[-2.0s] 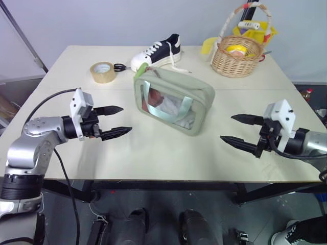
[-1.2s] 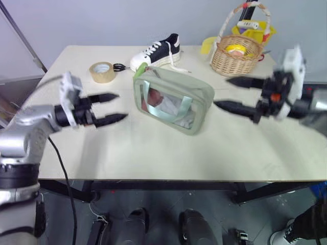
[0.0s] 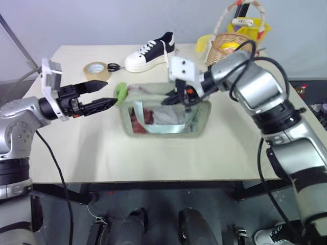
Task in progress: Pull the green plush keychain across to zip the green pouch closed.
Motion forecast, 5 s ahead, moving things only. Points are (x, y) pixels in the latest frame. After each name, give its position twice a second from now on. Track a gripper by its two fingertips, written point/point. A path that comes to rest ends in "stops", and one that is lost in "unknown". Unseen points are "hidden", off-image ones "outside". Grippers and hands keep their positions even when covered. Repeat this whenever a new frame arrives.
green plush keychain: (121, 93) (118, 103) (118, 102) (119, 101) (117, 101) (116, 101) (117, 95) (118, 96) stops
left gripper: (108, 83)/(118, 100) (109, 83)/(119, 100) (111, 85)/(121, 102) (113, 87)/(122, 104) (111, 92)/(120, 110) (109, 97)/(119, 115) (118, 106)/(121, 110) (113, 101)/(119, 114) (108, 98)/(113, 107) (113, 102)/(115, 105) (114, 101)/(116, 104)
right gripper: (166, 94)/(161, 104) (164, 102)/(160, 115) (163, 100)/(159, 120) (167, 98)/(163, 121) (181, 102)/(178, 117) (195, 106)/(192, 113) (197, 108)/(194, 114) (197, 109)/(194, 115) stops

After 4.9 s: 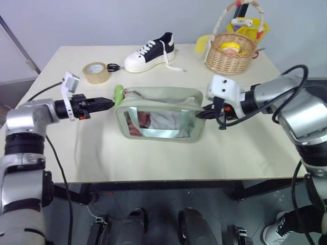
green plush keychain: (120, 95) (121, 93) (124, 91) (125, 89) (126, 90) (124, 90) (121, 88) (140, 87) (149, 89) (150, 91) (152, 93)
left gripper: (112, 101)/(115, 104) (118, 99)/(121, 102) (120, 95)/(122, 97) (121, 94)/(123, 95) (119, 91)/(121, 92) (120, 89)/(121, 91) (118, 87)/(119, 89) (138, 85)/(138, 88) (140, 90)/(142, 94) (132, 98)/(136, 104) (126, 106)/(129, 108)

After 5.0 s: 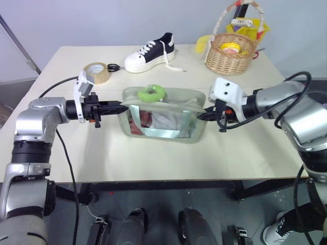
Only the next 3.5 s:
green zippered pouch: (162, 114) (163, 116) (164, 117) (165, 117) (167, 117) (170, 117) (167, 115) (164, 115)
green plush keychain: (152, 93) (151, 96) (152, 98) (154, 95) (205, 94) (236, 103) (221, 115) (210, 123)
left gripper: (126, 106)/(129, 108) (126, 108)/(128, 110) (127, 109)/(129, 111) (127, 109)/(129, 111) (128, 111)/(130, 113) (132, 113)/(134, 115) (129, 112)/(131, 114) (126, 111)/(129, 113)
right gripper: (199, 112)/(196, 117) (185, 89)/(182, 112) (163, 85)/(160, 108) (155, 90)/(152, 101) (206, 93)/(203, 97) (239, 98)/(235, 104) (231, 99)/(222, 113) (224, 100)/(214, 118)

